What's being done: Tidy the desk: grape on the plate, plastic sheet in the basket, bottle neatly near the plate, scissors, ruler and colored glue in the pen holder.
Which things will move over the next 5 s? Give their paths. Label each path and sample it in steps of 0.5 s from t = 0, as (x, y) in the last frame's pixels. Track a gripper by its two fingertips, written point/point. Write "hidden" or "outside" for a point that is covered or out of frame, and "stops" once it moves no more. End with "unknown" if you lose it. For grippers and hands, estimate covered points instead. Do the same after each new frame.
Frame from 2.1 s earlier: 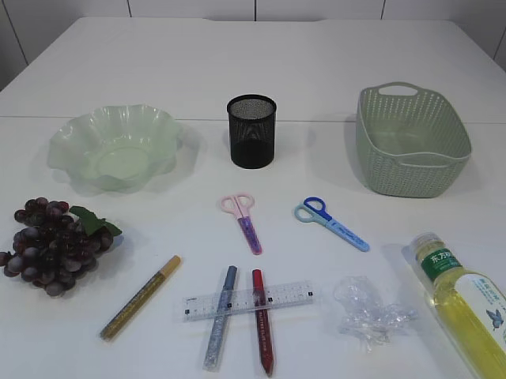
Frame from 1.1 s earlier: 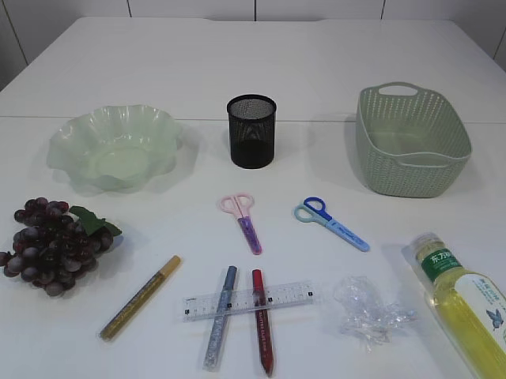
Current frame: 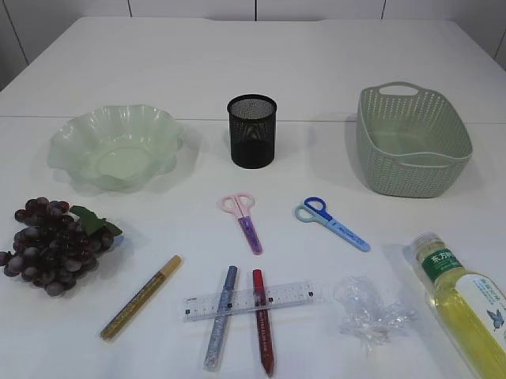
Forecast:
bunch of dark purple grapes: (57, 246) (57, 246) (57, 246) (57, 246) (57, 246) (59, 246) (57, 246) (52, 242) (47, 238) (38, 217) (21, 168)
robot's left gripper: outside outside outside (11, 219)/(44, 206) (7, 250)/(55, 226) (19, 258)/(64, 235) (23, 260)/(62, 241) (35, 258)/(45, 253) (31, 245)/(36, 243) outside outside

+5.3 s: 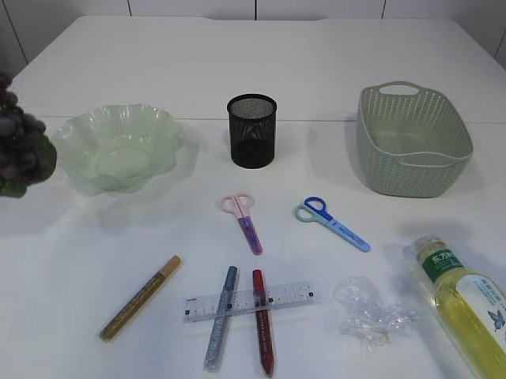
bunch of dark purple grapes: (11, 136) (37, 90) (69, 93) (104, 132) (110, 144) stops
robot's left gripper: outside outside (45, 71)/(49, 70) (78, 111)/(94, 106) (65, 118)/(99, 108) (24, 96)/(57, 94) outside/(13, 145) outside/(12, 200) outside/(23, 187) outside/(25, 183) outside/(26, 181)
robot's right gripper: outside (501, 193)/outside (494, 191)/outside (493, 190)/outside (493, 191)/outside (490, 178)/outside (496, 167)/outside (489, 190)/outside (448, 227)/(499, 251) (407, 272)/(450, 315) (372, 293)/(412, 336)

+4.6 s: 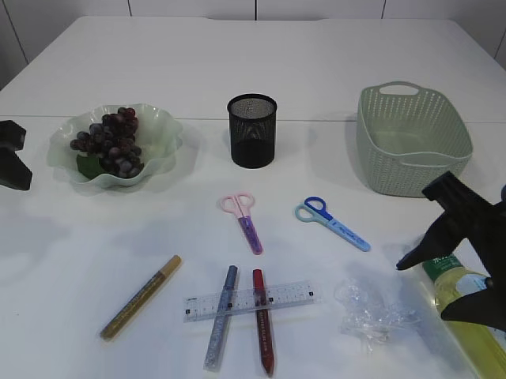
crumpled clear plastic sheet: (372, 312) (372, 312) (372, 312) (372, 314) (369, 320) (364, 327) (359, 332) (358, 326) (364, 275) (396, 163) (410, 87)
robot's right gripper: (403, 268)/(444, 313) (367, 300)/(406, 342) (368, 292)/(412, 341) (367, 295)/(408, 343) (365, 305)/(401, 349) (373, 317)/(392, 340) (382, 331)/(385, 335) (382, 318)/(383, 319) (371, 273)/(372, 274) (399, 141)/(400, 142) (429, 58)/(430, 58)

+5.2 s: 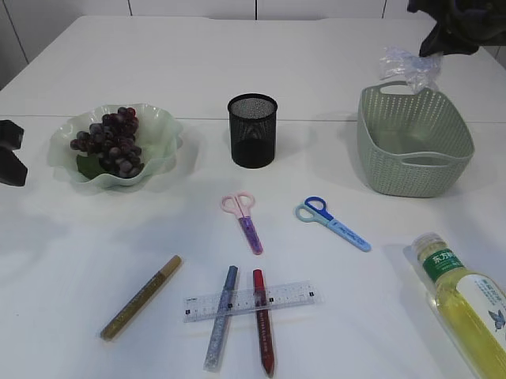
crumpled clear plastic sheet: (411, 69) (398, 118) (412, 148) stops
bottle of yellow tea: (476, 318) (476, 318) (476, 318) (476, 318) (476, 318) (476, 318) (476, 318) (476, 318) (476, 318) (476, 318) (465, 310)
robot's left gripper: outside/(21, 178) outside/(18, 192) stops
robot's right gripper: (427, 51)/(428, 52) (411, 89)/(426, 91) (415, 93)/(452, 96) (464, 125)/outside (491, 226)/outside (472, 294)/outside (457, 289)/(504, 269) (449, 309)/(497, 289) (444, 318)/(488, 299) (450, 318)/(484, 304) (438, 309)/(471, 297)

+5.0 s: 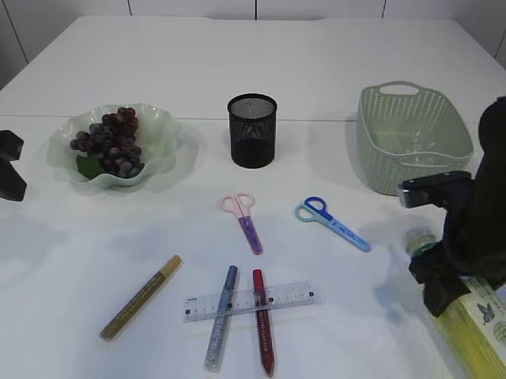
bottle of yellow tea: (470, 315) (398, 252) (303, 125) (287, 93) (285, 84) (284, 77) (286, 69) (289, 65) (283, 67) (279, 70) (279, 71)
robot's left gripper: outside/(19, 193) outside/(19, 193) outside/(19, 195) (2, 160)/(25, 157) (25, 154)/(45, 150) (36, 146)/(56, 146) (127, 133)/(146, 138) (175, 97)/(193, 99) (221, 108)/(236, 115) (212, 101)/(246, 112) (223, 116)/(250, 124)
robot's right gripper: (441, 312)/(475, 300) (363, 239)/(388, 230) (272, 104)/(290, 104) (263, 63)/(277, 60) (261, 44)/(276, 42) (261, 44)/(276, 39) (264, 44)/(280, 39) (267, 41)/(286, 36) (259, 37)/(272, 31) stops

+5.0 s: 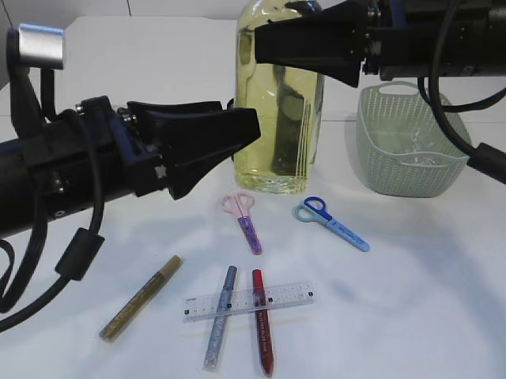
bottle of yellow tea: (279, 71) (280, 69) (280, 68) (285, 71) (292, 71) (295, 65) (296, 64) (295, 67) stops
robot's left gripper: (225, 118)/(253, 127) (232, 134)/(252, 141) (246, 127)/(264, 134) (264, 127)/(280, 135) (278, 122)/(290, 132) (283, 114)/(293, 123) (287, 104)/(296, 114) (307, 113)/(318, 125) (314, 114)/(325, 125) stops
robot's right gripper: (258, 41)/(270, 34) (259, 38)/(271, 31) (259, 38)/(271, 32) (260, 42)/(273, 36) (266, 49)/(280, 42) (269, 34)/(283, 26) (269, 31)/(283, 24) (269, 39)/(283, 31) (269, 39)/(281, 31) (269, 40)/(281, 31) (267, 43)/(283, 31)

